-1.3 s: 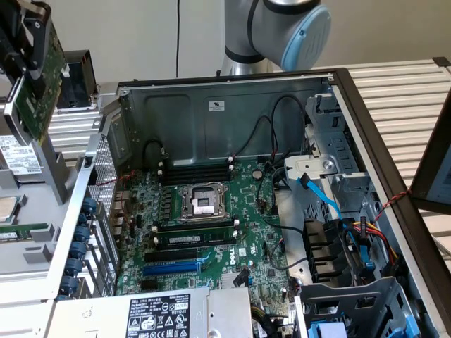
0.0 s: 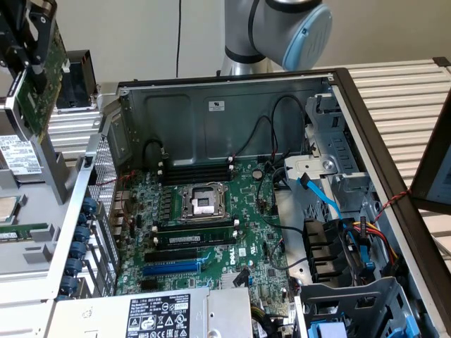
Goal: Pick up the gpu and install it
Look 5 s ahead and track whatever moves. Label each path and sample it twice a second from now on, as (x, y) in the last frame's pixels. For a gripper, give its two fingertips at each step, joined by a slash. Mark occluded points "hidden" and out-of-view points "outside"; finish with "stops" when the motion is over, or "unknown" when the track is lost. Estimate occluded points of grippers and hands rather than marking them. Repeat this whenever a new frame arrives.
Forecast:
graphics card with black fan: (38, 87) (52, 86) (66, 86) (80, 86) (89, 88) (95, 92) (103, 94) (118, 96) (135, 97) (151, 97) (167, 97)
gripper: (25, 107)/(10, 107) (44, 106)/(29, 106) (62, 104)/(46, 104) (79, 102)/(64, 102) (88, 103)/(73, 103) (95, 106)/(79, 105) (108, 104)/(91, 104) (126, 102)/(110, 101) (148, 101)/(131, 101) (163, 104)/(146, 103) (185, 101)/(168, 101)

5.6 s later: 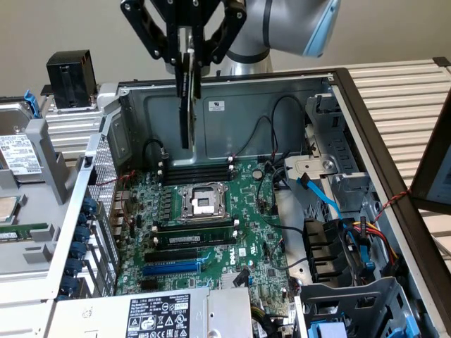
graphics card with black fan: (188, 96) (201, 95) (206, 94) (206, 94) (207, 95) (208, 95) (208, 96) (208, 96) (207, 97) (205, 98) (203, 99)
gripper: (212, 99)/(195, 99) (229, 98)/(212, 98) (231, 98)/(214, 97) (231, 98)/(214, 97) (231, 98)/(214, 97) (233, 97)/(216, 97) (235, 97)/(218, 98) (233, 98)/(216, 100) (231, 100)/(214, 102) (228, 102)/(212, 105) (226, 103)/(210, 107)

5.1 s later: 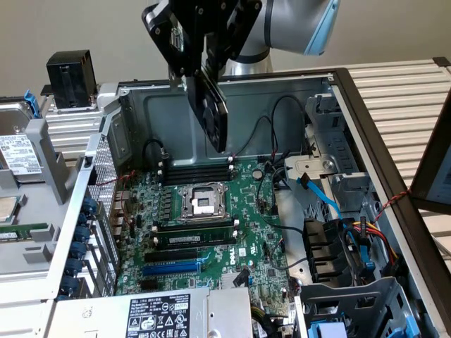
graphics card with black fan: (203, 99) (201, 100) (199, 101) (197, 102) (195, 104) (193, 105) (192, 106) (191, 108) (191, 109) stops
gripper: (226, 104)/(210, 108) (224, 105)/(208, 110) (222, 107)/(208, 112) (222, 108)/(208, 114) (222, 110)/(209, 116) (220, 112)/(209, 118) (219, 114)/(209, 121) (219, 115)/(210, 123) (221, 117)/(213, 125) (223, 118)/(217, 127) (226, 119)/(222, 128)

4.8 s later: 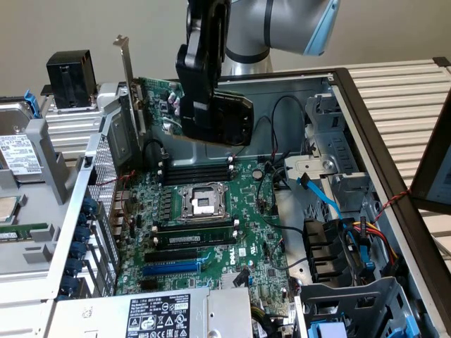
graphics card with black fan: (192, 112) (191, 113) (191, 113) (190, 113) (191, 114) (192, 115) (193, 117) (193, 123) (189, 129) (187, 133) (186, 134)
gripper: (225, 119)/(220, 128) (226, 119)/(222, 128) (225, 117)/(222, 127) (224, 117)/(223, 126) (228, 118)/(228, 128) (228, 118)/(228, 128) (227, 120)/(227, 129) (226, 126)/(226, 134) (221, 133)/(221, 142) (220, 138)/(219, 147) (219, 138)/(218, 147)

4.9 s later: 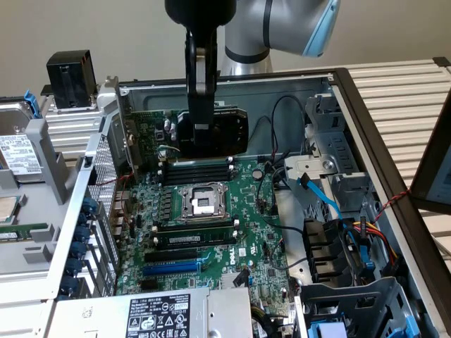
graphics card with black fan: (186, 134) (186, 134) (185, 134) (183, 134) (181, 133) (179, 134) (176, 137) (176, 150) (175, 161) (171, 169) (169, 178)
gripper: (219, 138)/(218, 147) (219, 138)/(218, 147) (218, 139)/(217, 148) (216, 139)/(214, 148) (215, 137)/(214, 146) (211, 139)/(209, 148) (208, 145)/(206, 153) (208, 157)/(206, 166) (205, 166)/(203, 175) (199, 174)/(197, 183) (198, 184)/(196, 194)

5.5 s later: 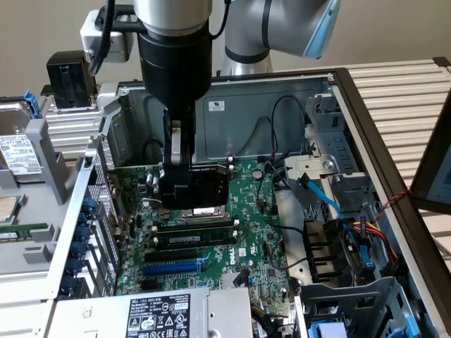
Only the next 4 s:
graphics card with black fan: (168, 188) (167, 197) (166, 205) (165, 211) (165, 213) (164, 213) (163, 213) (162, 214) (163, 220)
gripper: (197, 193)/(195, 203) (196, 202)/(194, 212) (194, 210)/(192, 221) (193, 217)/(191, 227) (193, 220)/(191, 231) (192, 221)/(190, 231) (192, 220)/(190, 231) (191, 222)/(188, 232) (192, 228)/(189, 238)

